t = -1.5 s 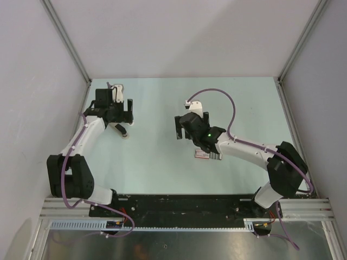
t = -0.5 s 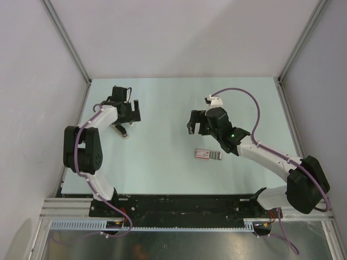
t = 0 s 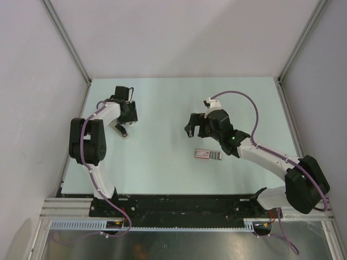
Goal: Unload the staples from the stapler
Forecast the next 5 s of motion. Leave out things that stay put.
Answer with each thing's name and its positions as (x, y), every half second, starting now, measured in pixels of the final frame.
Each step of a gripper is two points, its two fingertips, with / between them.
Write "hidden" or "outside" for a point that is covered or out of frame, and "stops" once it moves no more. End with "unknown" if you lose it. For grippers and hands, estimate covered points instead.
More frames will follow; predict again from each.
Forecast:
light blue stapler: (126, 114) (126, 114) (126, 114) (126, 114) (126, 114) (128, 116) (137, 127) (140, 148) (143, 148) (143, 148) hidden
robot's left gripper: (126, 123)/(135, 121) (131, 123)/(131, 123) (125, 121)/(142, 120) (120, 120)/(136, 116) (118, 119)/(132, 115) (126, 118)/(132, 117) (136, 130)/(140, 131) (136, 152)/(141, 153) (136, 146)/(152, 149) (99, 119)/(117, 118) (99, 135)/(117, 135)
robot's right gripper: (186, 128)/(202, 126) (183, 127)/(198, 125) (183, 131)/(199, 128) (183, 133)/(198, 128) (182, 134)/(197, 130) (181, 135)/(195, 130) (182, 135)/(196, 130) (180, 138)/(194, 132) (173, 143)/(188, 138) (138, 149)/(156, 144) (137, 154)/(152, 151)

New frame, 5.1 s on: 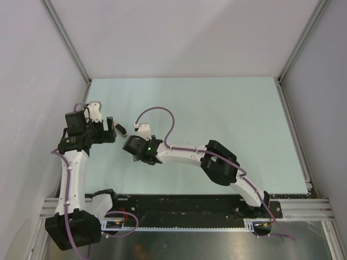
light blue stapler: hidden hidden (147, 151) (139, 144) (129, 136) (129, 136) (131, 139) (132, 143) (132, 147) (132, 151) (133, 154)
robot's left gripper: (97, 134)/(115, 134) (99, 139)/(116, 139) (105, 138)/(122, 141) (117, 142)/(128, 148) (123, 147)/(130, 152) (126, 150)/(129, 153) (126, 152)/(127, 153) (125, 155)/(125, 155) (120, 153)/(120, 154) (115, 154)/(115, 155) (114, 154)/(114, 155)
robot's right gripper: (139, 154)/(152, 151) (140, 151)/(146, 150) (145, 153)/(151, 152) (133, 145)/(138, 145) (131, 139)/(136, 140) (131, 140)/(135, 142) (129, 146)/(133, 147) (130, 152)/(134, 153) (135, 155)/(139, 155) (136, 163)/(139, 162) (138, 166)/(141, 164)

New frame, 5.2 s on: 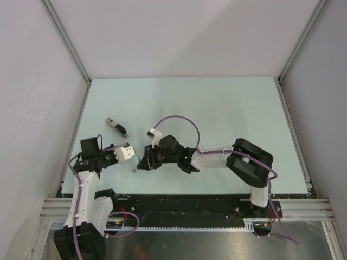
light blue stapler: (133, 156) (132, 143) (139, 147) (140, 157) (139, 158) stops
robot's left gripper: (114, 153)/(114, 154) (120, 141)/(128, 154) (113, 133)/(126, 144) (103, 128)/(120, 132) (93, 130)/(111, 131) (90, 133)/(108, 132) (90, 137)/(107, 134) (92, 138)/(109, 135) (92, 139)/(109, 137) (92, 140)/(109, 138) (97, 138)/(114, 137)
robot's right gripper: (138, 166)/(141, 164) (132, 151)/(136, 150) (145, 157)/(150, 155) (145, 163)/(150, 161) (137, 166)/(146, 160) (127, 157)/(138, 151) (120, 136)/(132, 127) (119, 134)/(130, 126) (118, 132)/(125, 126) (120, 131)/(124, 128) (140, 130)/(145, 127)

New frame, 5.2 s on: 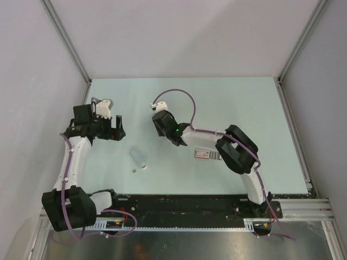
beige and black stapler: hidden hidden hidden (168, 132) (171, 130) (175, 124) (172, 120) (171, 121) (171, 120) (171, 123) (173, 125)
robot's left gripper: (108, 132)/(124, 134) (110, 132)/(126, 135) (110, 132)/(126, 135) (111, 132)/(128, 136) (126, 134)/(141, 141) (151, 135)/(162, 141) (160, 135)/(170, 141) (163, 136)/(169, 140) (165, 136)/(165, 136) (162, 137)/(162, 137) (158, 133)/(158, 133)
robot's right gripper: (159, 128)/(164, 126) (167, 135)/(172, 133) (164, 130)/(174, 126) (167, 133)/(174, 130) (169, 132)/(173, 131) (174, 124)/(178, 124) (172, 124)/(176, 126) (169, 125)/(174, 126) (170, 128)/(173, 130) (169, 132)/(173, 132) (175, 136)/(178, 135)

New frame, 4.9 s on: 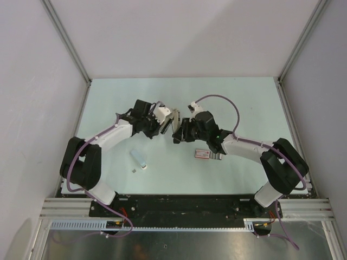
beige and black stapler: (173, 125) (178, 128) (181, 133) (182, 134) (192, 136) (187, 143) (181, 132) (176, 128) (173, 126) (172, 124) (169, 123)
robot's left gripper: (158, 133)/(158, 133) (157, 128)/(157, 128) (154, 127)/(154, 127) (152, 128)/(152, 128) (152, 136)/(152, 136) (159, 116)/(159, 116) (161, 130)/(168, 136) (167, 142)/(172, 146) (168, 141)/(173, 144) (165, 141)/(166, 141) (153, 133)/(154, 134)
robot's right gripper: (174, 135)/(178, 135) (182, 140)/(186, 139) (186, 145)/(190, 143) (189, 147)/(193, 146) (194, 136)/(198, 136) (190, 136)/(195, 135) (183, 127)/(188, 127) (179, 121)/(184, 121) (176, 121)/(181, 122) (177, 120)/(181, 122) (175, 125)/(180, 126)

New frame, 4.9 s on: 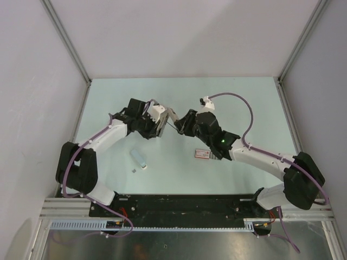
beige and black stapler: (169, 121) (171, 133) (173, 136) (177, 131) (174, 134) (171, 140) (173, 147) (175, 151) (174, 149) (172, 145) (173, 145)
robot's left gripper: (155, 134)/(156, 135) (145, 132)/(146, 133) (146, 130)/(146, 132) (151, 124)/(151, 124) (155, 114)/(155, 115) (153, 129)/(154, 131) (157, 135)/(158, 138) (155, 139)/(156, 141) (161, 139)/(161, 141) (165, 141)/(165, 145) (153, 135)/(154, 145)
robot's right gripper: (176, 123)/(180, 124) (178, 140)/(182, 140) (184, 144)/(188, 143) (188, 136)/(192, 135) (184, 140)/(189, 138) (181, 149)/(186, 146) (184, 155)/(189, 152) (189, 167)/(193, 164) (182, 159)/(187, 156) (179, 155)/(184, 152) (182, 154)/(187, 151)

